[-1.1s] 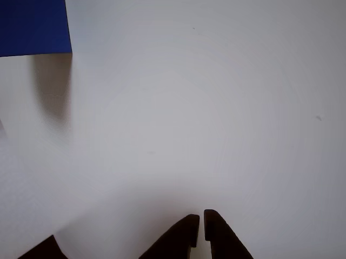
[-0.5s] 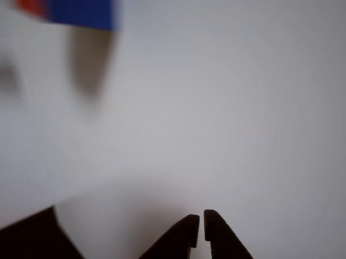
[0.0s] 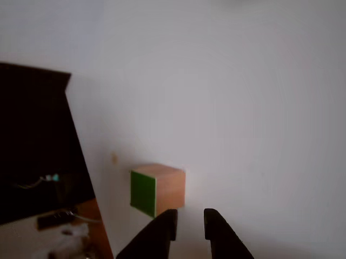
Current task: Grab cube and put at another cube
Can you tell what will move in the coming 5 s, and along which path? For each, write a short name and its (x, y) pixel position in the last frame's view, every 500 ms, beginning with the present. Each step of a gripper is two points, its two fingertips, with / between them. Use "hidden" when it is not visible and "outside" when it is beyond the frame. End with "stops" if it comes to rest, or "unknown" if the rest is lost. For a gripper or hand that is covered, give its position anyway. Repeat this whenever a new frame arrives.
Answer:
wooden cube with green face: (158, 189) (145, 160) (119, 181) (120, 196) (123, 225) (147, 228) stops
black robot gripper: (175, 209)/(207, 209) (116, 206)/(207, 207) (62, 214)/(207, 207) (58, 215)/(207, 207) (62, 214)/(207, 207) (96, 208)/(208, 207) stops

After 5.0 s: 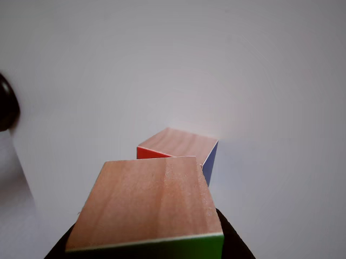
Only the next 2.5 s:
wooden cube with green face: (147, 228) (147, 228) (146, 214) (159, 139) (150, 9) (35, 5)
black robot gripper: (96, 208)/(208, 207) (96, 208)/(208, 207) (69, 212)/(207, 207) (89, 214)/(207, 207) (182, 212)/(207, 209) (197, 215)/(207, 210)

